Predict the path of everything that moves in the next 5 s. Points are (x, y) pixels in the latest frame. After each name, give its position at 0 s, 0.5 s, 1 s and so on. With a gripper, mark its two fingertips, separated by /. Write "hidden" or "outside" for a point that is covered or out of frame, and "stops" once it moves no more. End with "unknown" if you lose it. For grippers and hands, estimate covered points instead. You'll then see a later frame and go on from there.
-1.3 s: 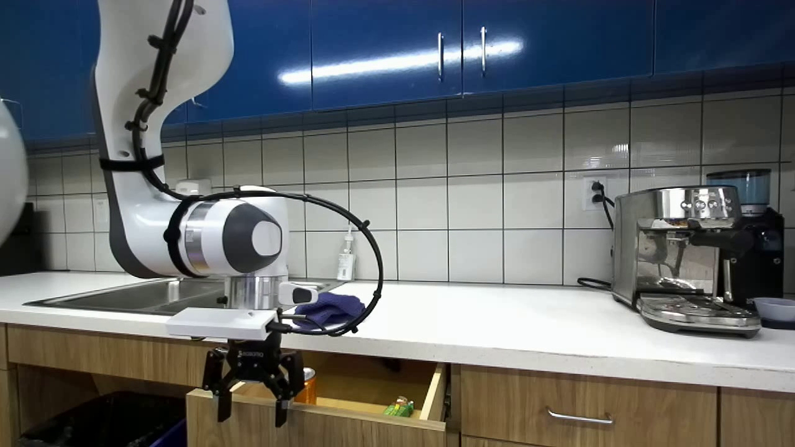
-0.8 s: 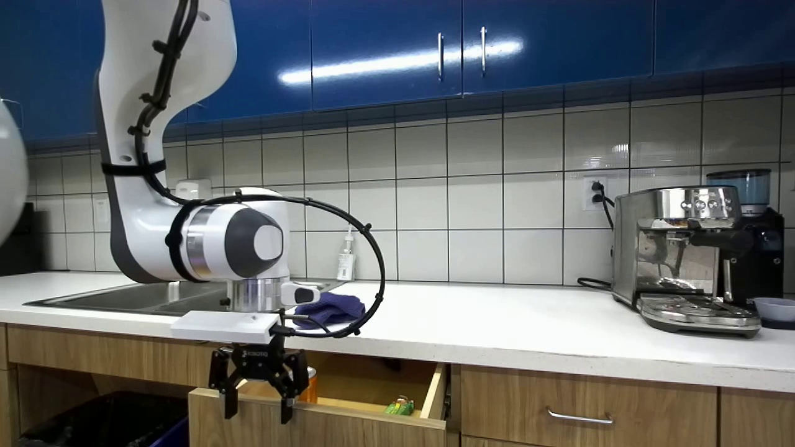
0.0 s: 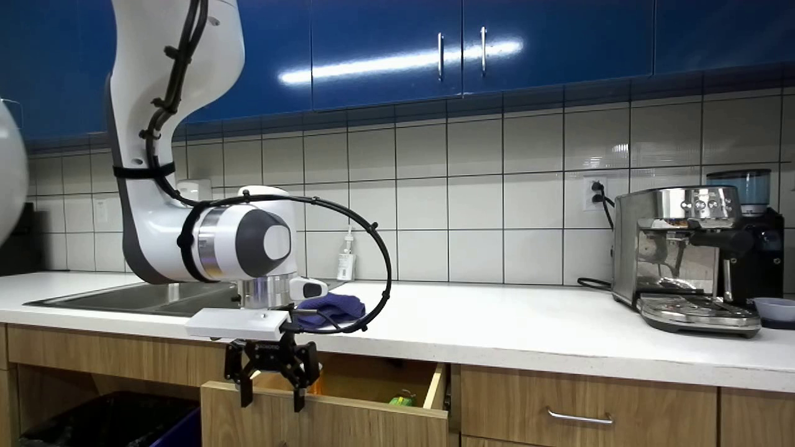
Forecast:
wooden drawer with metal handle: (329, 411) (334, 408) (338, 407) (343, 405) (346, 403) (348, 401) stops
orange can: (311, 384) (315, 380) (318, 378) (321, 376) (323, 374) stops
gripper: (298, 408)/(248, 405) (306, 399)/(258, 397) (314, 392)/(267, 390) (320, 386)/(274, 385) (328, 381)/(284, 380) (332, 379)/(289, 378) (341, 375)/(299, 374) (345, 373)/(303, 372) (345, 373)/(304, 372) (345, 374)/(304, 373) (335, 380)/(291, 380)

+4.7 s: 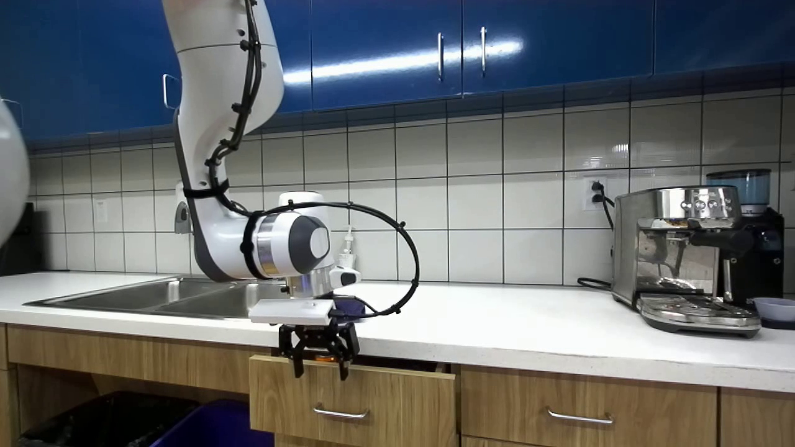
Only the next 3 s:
gripper: (343, 377)/(300, 376) (332, 376)/(288, 376) (333, 348)/(290, 348) (341, 320)/(299, 321) (357, 289)/(315, 291) (358, 285)/(317, 285) (358, 285)/(317, 285)

